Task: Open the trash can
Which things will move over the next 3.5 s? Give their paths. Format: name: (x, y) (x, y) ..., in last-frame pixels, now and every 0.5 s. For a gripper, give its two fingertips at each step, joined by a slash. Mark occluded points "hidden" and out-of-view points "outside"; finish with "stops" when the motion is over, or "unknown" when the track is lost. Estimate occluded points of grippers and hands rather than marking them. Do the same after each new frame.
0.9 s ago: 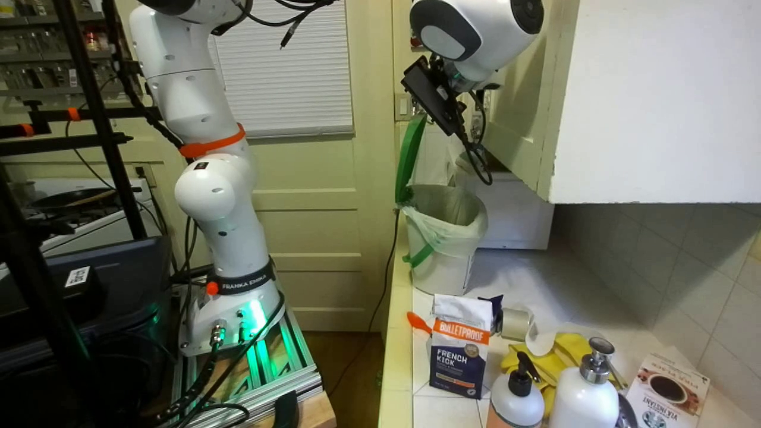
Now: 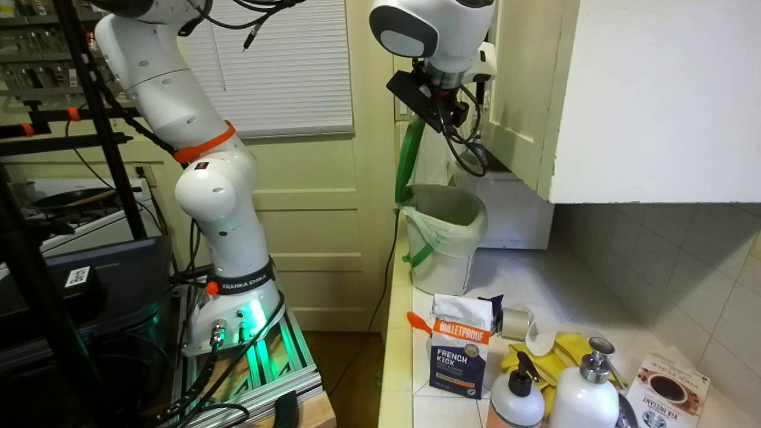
gripper: (445, 127)/(419, 104) (451, 132)/(427, 110) (443, 131)/(421, 113) (436, 126)/(415, 111) (437, 118)/(416, 107) (440, 103)/(419, 97) (425, 97)/(406, 90) (416, 98)/(398, 90)

